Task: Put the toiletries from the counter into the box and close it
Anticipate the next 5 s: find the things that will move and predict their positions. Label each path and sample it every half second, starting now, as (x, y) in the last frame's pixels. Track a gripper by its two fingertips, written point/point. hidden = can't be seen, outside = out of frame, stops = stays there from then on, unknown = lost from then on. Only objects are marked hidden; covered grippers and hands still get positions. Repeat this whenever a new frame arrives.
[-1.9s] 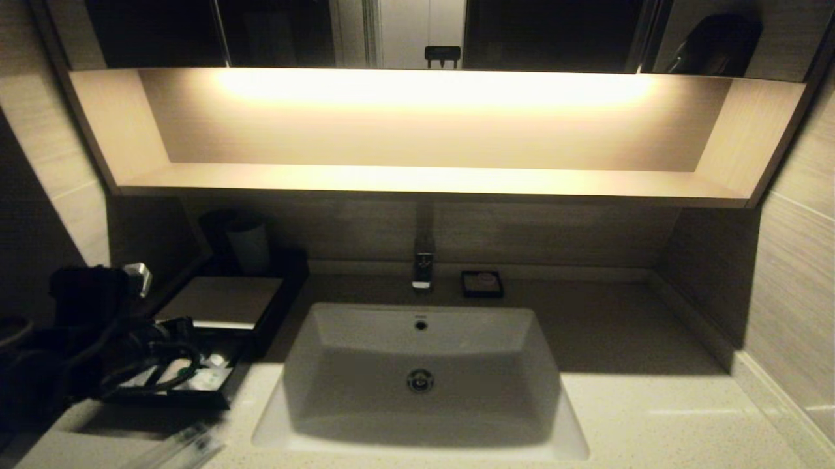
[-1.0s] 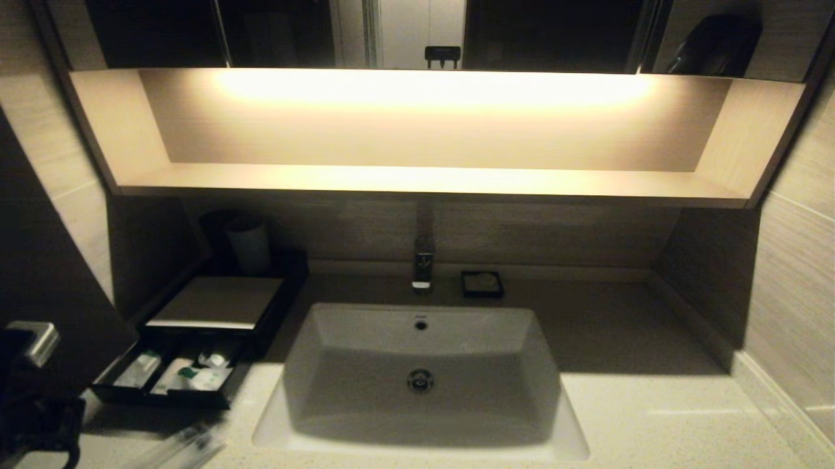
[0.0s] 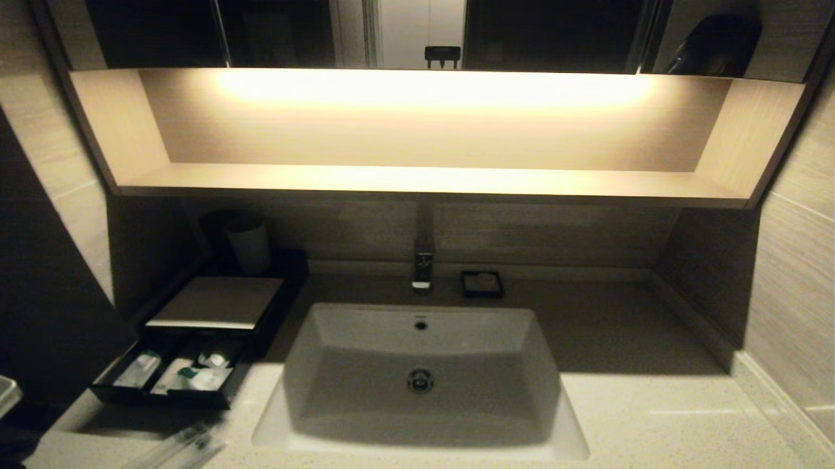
robot's left gripper: (30, 455)/(32, 455) outside outside outside outside outside outside outside outside outside outside

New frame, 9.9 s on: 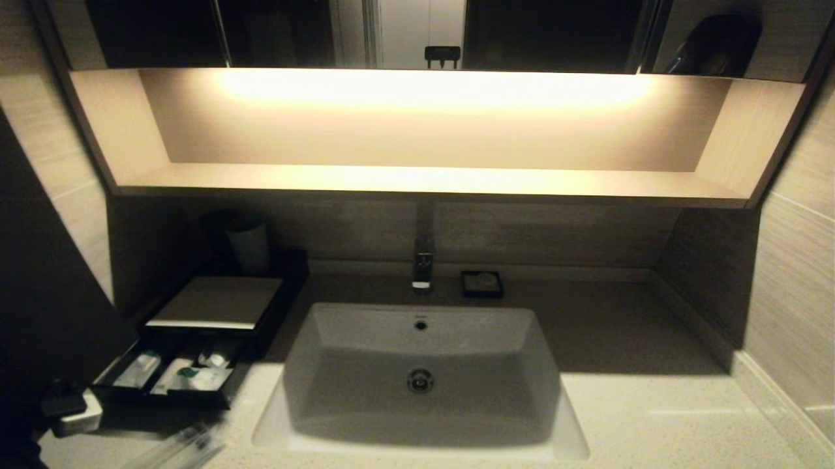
long white wrapped toiletry packet: (159, 453) (159, 453) (159, 453) (159, 453) (159, 453) (152, 453) (137, 455) (127, 454) (108, 446) (79, 422) (70, 405)

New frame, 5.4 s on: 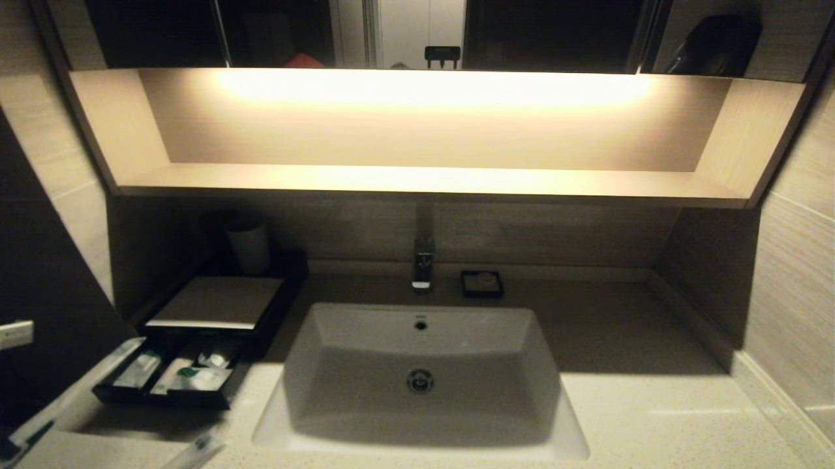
long white wrapped toiletry packet: (73, 395) (60, 399) (54, 400) (67, 392) (78, 388) (89, 385) (98, 380) (107, 376) (114, 374) (120, 372) (124, 370)
robot's left gripper: outside/(4, 462) outside/(6, 450) outside outside (7, 433)/(19, 433) (25, 425)/(36, 425) (40, 418)/(51, 418) (55, 407)/(65, 407) (70, 401)/(80, 402) (82, 392)/(91, 392) (91, 390)/(101, 390)

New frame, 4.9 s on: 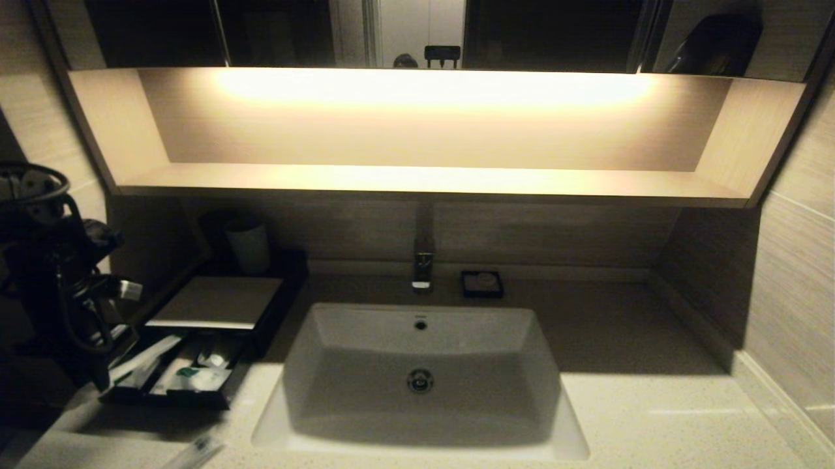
long white wrapped toiletry packet: (124, 370) (126, 370) (128, 369) (130, 368) (130, 366) (134, 364) (137, 363) (140, 363) (143, 362) (148, 366) (154, 371)
robot's left gripper: (90, 390)/(99, 391) (98, 384)/(107, 384) (108, 383)/(116, 383) (116, 376)/(124, 377) (122, 372)/(130, 373) (129, 367)/(137, 367) (135, 364)/(142, 364) (139, 359)/(147, 359) (143, 356)/(151, 357) (132, 356)/(162, 357) (117, 354)/(171, 352)

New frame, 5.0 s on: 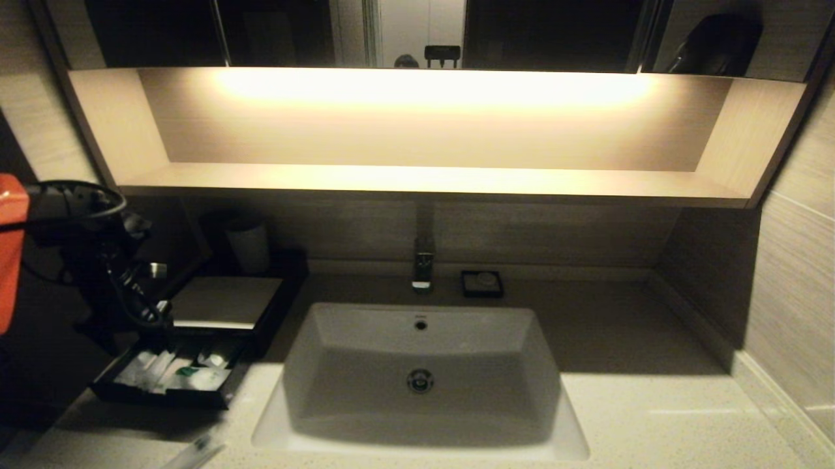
robot's left gripper: (117, 354)/(171, 352) (92, 346)/(162, 340) (62, 375)/(88, 373) outside outside outside outside outside outside outside outside

